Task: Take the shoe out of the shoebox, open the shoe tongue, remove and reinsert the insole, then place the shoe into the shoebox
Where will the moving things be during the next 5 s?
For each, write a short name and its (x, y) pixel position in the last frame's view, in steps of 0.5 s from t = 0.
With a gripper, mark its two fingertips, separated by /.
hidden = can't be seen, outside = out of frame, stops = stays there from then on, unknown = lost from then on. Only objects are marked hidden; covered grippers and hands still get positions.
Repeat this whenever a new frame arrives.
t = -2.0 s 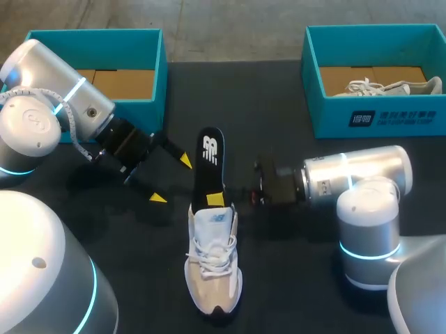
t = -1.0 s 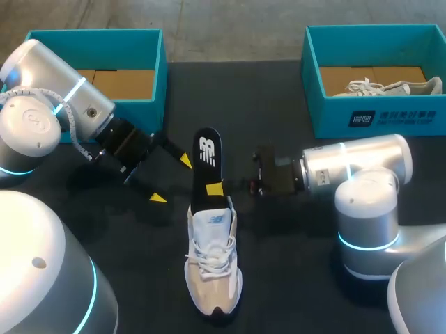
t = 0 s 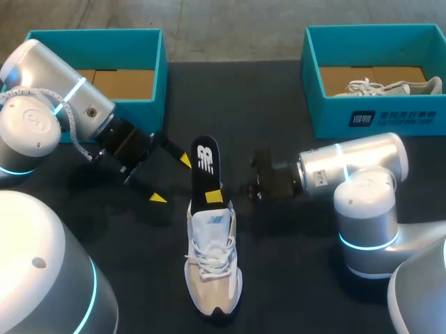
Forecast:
white and beige sneaker: (213, 251) (213, 251) (213, 251) (214, 247) (216, 247) (219, 245) stops
black insole with white logo: (208, 202) (208, 208) (208, 211) (210, 207) (210, 207) (210, 206) (210, 208) (210, 208) (210, 208) (211, 210) (212, 213)
robot's right gripper: (206, 198)/(207, 198) (206, 205)/(206, 205) (206, 208)/(206, 207) (205, 203)/(206, 201) (201, 195)/(202, 193) (199, 191)/(200, 189) (199, 193)/(200, 192) (198, 193)/(198, 189) (198, 191)/(198, 190) (199, 194)/(199, 193) (201, 196)/(201, 196)

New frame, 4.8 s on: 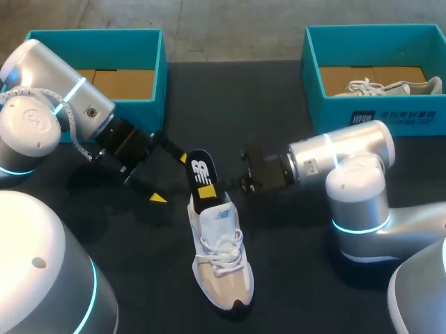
black insole with white logo: (211, 211) (213, 216) (213, 219) (213, 220) (213, 221) (213, 222) (214, 225) (216, 229) (217, 231) stops
robot's right gripper: (199, 194)/(200, 193) (202, 199)/(202, 199) (202, 202)/(203, 202) (201, 201)/(201, 201) (203, 209)/(204, 208) (201, 205)/(201, 205) (203, 214)/(203, 214) (205, 216)/(205, 216) (203, 212)/(206, 208) (201, 202)/(203, 200) (201, 200)/(202, 200)

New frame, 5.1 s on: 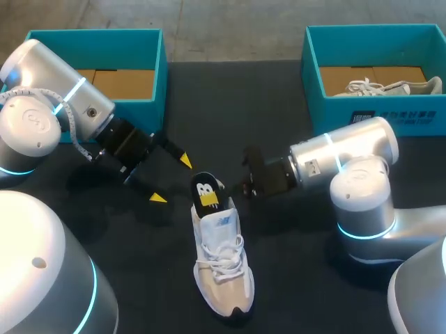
black insole with white logo: (216, 234) (217, 241) (218, 242) (219, 242) (219, 244) (220, 244) stops

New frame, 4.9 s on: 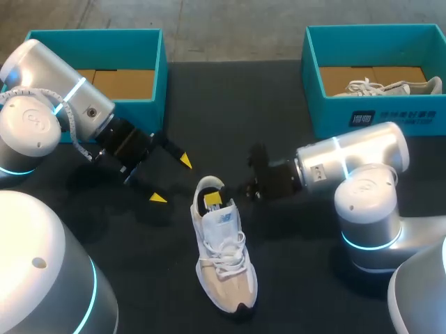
robot's left gripper: (188, 169)/(166, 199) (188, 169)/(166, 199) (188, 169)/(166, 199) (188, 169)/(166, 199) (188, 169)/(166, 199) (188, 169)/(166, 199) (188, 169)/(166, 199) (185, 162)/(164, 192) (156, 153)/(131, 183) (134, 147)/(108, 175) (137, 149)/(110, 177)
robot's right gripper: (206, 201)/(206, 200) (206, 206)/(206, 206) (204, 200)/(208, 195) (211, 197)/(216, 192) (220, 196)/(226, 191) (228, 187)/(236, 183) (222, 178)/(229, 175) (214, 177)/(214, 177) (201, 186)/(201, 186) (191, 191)/(191, 191) (195, 195)/(195, 195)

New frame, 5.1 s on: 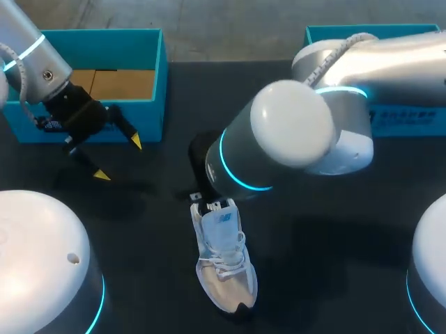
robot's right gripper: (197, 199)/(197, 199) (203, 200)/(203, 200) (198, 196)/(198, 196) (204, 199)/(204, 199) (210, 198)/(210, 198) (211, 206)/(211, 206) (207, 201)/(207, 201) (209, 198)/(209, 198) (209, 199)/(209, 199) (212, 195)/(212, 195) (215, 200)/(215, 200)

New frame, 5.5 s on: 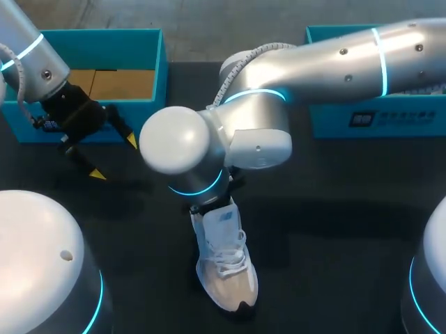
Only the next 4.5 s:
robot's right gripper: (221, 208)/(221, 208) (219, 206)/(219, 206) (223, 206)/(223, 206) (221, 214)/(221, 214) (220, 215)/(220, 215) (215, 223)/(215, 223) (216, 217)/(216, 217) (215, 209)/(215, 209) (216, 211)/(225, 208) (211, 218)/(232, 212)

